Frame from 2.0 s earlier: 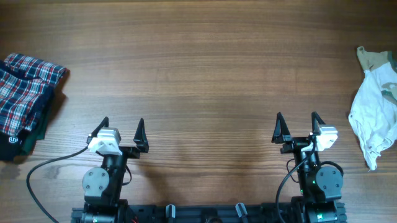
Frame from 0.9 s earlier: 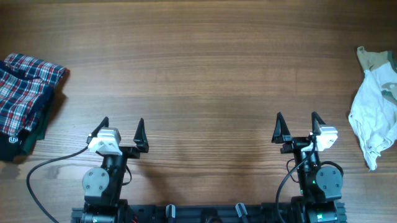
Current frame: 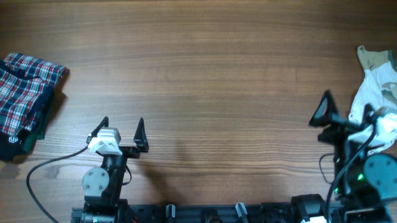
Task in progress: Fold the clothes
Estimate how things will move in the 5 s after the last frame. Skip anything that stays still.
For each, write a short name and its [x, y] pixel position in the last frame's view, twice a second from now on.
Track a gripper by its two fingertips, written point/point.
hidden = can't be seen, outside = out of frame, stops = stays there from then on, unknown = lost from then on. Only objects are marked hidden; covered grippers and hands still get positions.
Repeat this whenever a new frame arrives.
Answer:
white shirt with tan sleeves: [378, 104] [378, 104] [378, 104] [378, 104] [382, 86] [275, 87] [202, 95] stops
robot's left gripper: [108, 118]/[141, 119] [108, 118]/[140, 119] [108, 118]/[140, 119] [108, 118]/[140, 119] [108, 118]/[140, 119] [108, 118]/[141, 119] [108, 118]/[141, 119] [113, 114]/[145, 118] [174, 93]/[201, 97] [192, 102]/[207, 102] [197, 106]/[214, 99]
robot's right gripper: [325, 95]/[363, 106] [389, 78]/outside [382, 118]/[393, 140] [373, 135]/[384, 160] [378, 139]/[378, 139] [258, 46]/[267, 41] [258, 62]/[289, 59] [245, 71]/[272, 70] [237, 66]/[264, 63] [235, 70]/[261, 68] [235, 71]/[261, 69]

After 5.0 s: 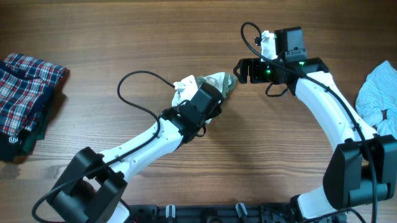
white shirt with tan sleeves: [202, 95] [202, 95] [202, 95] [203, 92] [203, 89] [203, 88] [203, 88] [203, 88] [202, 84] [200, 70] [197, 48]
robot's left gripper: [197, 106]/[214, 99] [196, 112]/[206, 106] [201, 109]/[202, 109] [200, 87]/[200, 87] [182, 68]/[182, 68] [171, 80]/[194, 83] [167, 71]/[183, 71] [175, 71]/[175, 71] [173, 74]/[173, 74] [168, 33]/[168, 33] outside
robot's right gripper: [235, 71]/[261, 69] [235, 71]/[261, 69] [235, 72]/[261, 70] [237, 74]/[261, 72] [237, 78]/[262, 75] [236, 78]/[262, 75] [236, 78]/[262, 75] [237, 78]/[263, 75] [238, 78]/[264, 75] [237, 79]/[260, 76] [229, 78]/[248, 70]

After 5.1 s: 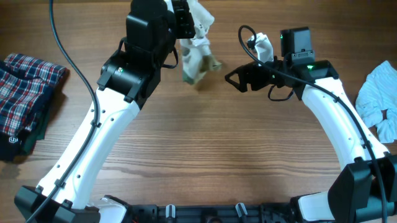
white shirt with tan sleeves: [197, 43] [192, 42] [197, 42] [199, 45] [201, 47] [220, 45] [253, 53] [250, 69] [278, 73] [252, 76] [227, 80]
robot's left gripper: outside outside outside outside [186, 8]/[187, 8] [202, 4]/[202, 4] [257, 23]/[257, 23] [248, 32]/[248, 32] [288, 45]/[288, 45] [188, 59]/[192, 59] [170, 65]/[192, 68]
robot's right gripper: [227, 77]/[247, 69] [203, 64]/[218, 50] [205, 47]/[229, 35] [205, 42]/[218, 35] [218, 42]/[218, 41] [237, 38]/[238, 38] [272, 51]/[273, 51] [247, 73]/[280, 58] [308, 56]/[345, 64] [297, 65]/[331, 73] [257, 71]/[273, 75]

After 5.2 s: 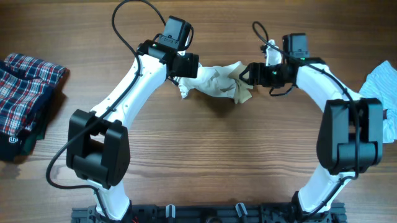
white shirt with tan sleeves: [216, 81] [221, 78] [225, 74] [231, 70] [233, 70] [231, 70] [231, 70] [231, 70] [231, 70] [227, 67] [222, 63]
robot's left gripper: [169, 65]/[193, 68] [167, 66]/[194, 70] [166, 67]/[194, 71] [166, 69]/[194, 72] [166, 69]/[194, 72] [196, 57]/[203, 58] [203, 56]/[216, 62] [194, 58]/[208, 66] [199, 56]/[211, 64] [204, 59]/[207, 61] [179, 41]/[183, 43]
robot's right gripper: [241, 77]/[258, 79] [241, 76]/[254, 78] [249, 61]/[250, 61] [267, 30]/[267, 30] [246, 14]/[269, 19] [252, 65]/[252, 65] [247, 76]/[247, 76] stops

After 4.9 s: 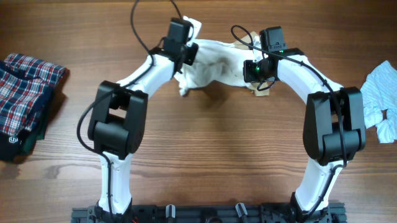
white shirt with tan sleeves: [223, 64] [220, 62] [220, 64] [224, 68] [230, 73] [234, 76] stops
robot's left gripper: [188, 46]/[188, 46] [174, 52]/[190, 56] [179, 77]/[195, 79] [170, 82]/[190, 85] [159, 72]/[185, 74] [191, 83]/[215, 85] [195, 99]/[217, 101] [193, 85]/[211, 87] [181, 88]/[199, 89] [171, 105]/[185, 105] [165, 99]/[172, 99]
robot's right gripper: [246, 75]/[248, 75] [247, 77]/[249, 77] [255, 85]/[257, 85] [268, 93]/[272, 93] [274, 94]/[279, 94] [271, 92]/[282, 94] [261, 82]/[284, 85] [259, 76]/[282, 77] [257, 79]/[280, 80] stops

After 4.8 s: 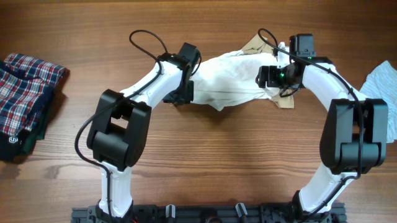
white shirt with tan sleeves: [238, 76] [231, 76] [230, 75] [229, 74] stops
robot's left gripper: [172, 100]/[182, 100] [159, 98]/[170, 99] [149, 87]/[163, 88] [138, 77]/[157, 73] [149, 83]/[167, 84] [141, 71]/[160, 71] [143, 78]/[162, 71] [184, 92]/[204, 91] [182, 94]/[200, 93] [169, 109]/[191, 109] [182, 99]/[203, 94]
robot's right gripper: [257, 80]/[280, 81] [265, 83]/[269, 83] stops

